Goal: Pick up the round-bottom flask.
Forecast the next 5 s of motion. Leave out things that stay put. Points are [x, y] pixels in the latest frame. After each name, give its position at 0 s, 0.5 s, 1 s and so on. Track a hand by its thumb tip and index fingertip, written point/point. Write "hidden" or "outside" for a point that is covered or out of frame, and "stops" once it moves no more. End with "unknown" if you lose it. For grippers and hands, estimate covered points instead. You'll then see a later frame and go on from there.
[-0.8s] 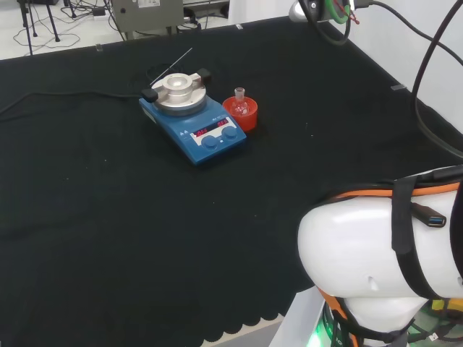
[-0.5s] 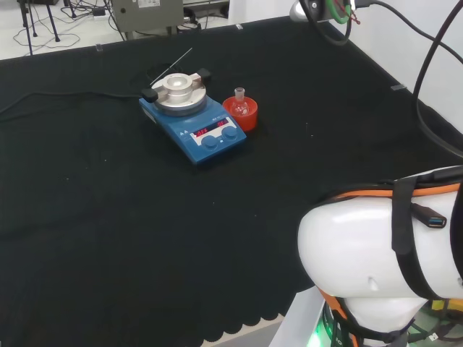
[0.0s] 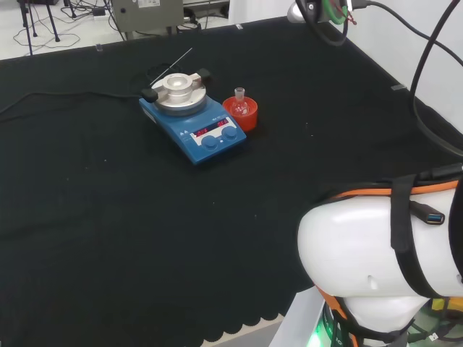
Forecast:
white robot hand: outside outside outside [240, 21]/[254, 3] [241, 37]/[255, 13] [241, 53]/[253, 29] [237, 79]/[249, 59] [237, 89]/[247, 70] [236, 97]/[247, 77] [236, 99]/[247, 80] [236, 98]/[245, 81]

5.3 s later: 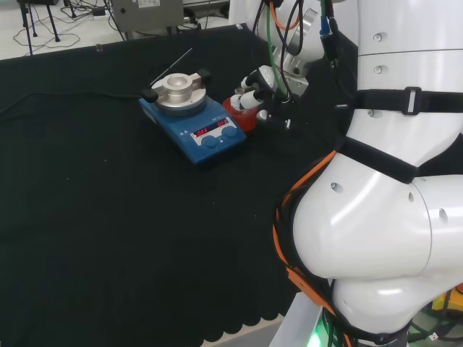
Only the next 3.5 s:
clear round-bottom flask: [239, 104] [239, 104] [239, 104] [239, 104] [239, 104] [239, 103] [241, 94] [241, 87]
white robot hand: [235, 100]/[244, 84] [234, 100]/[242, 85] [233, 99]/[239, 87] [233, 99]/[237, 89] [232, 98]/[234, 90] [233, 96]/[235, 87] [235, 87]/[237, 79] [235, 80]/[237, 71]

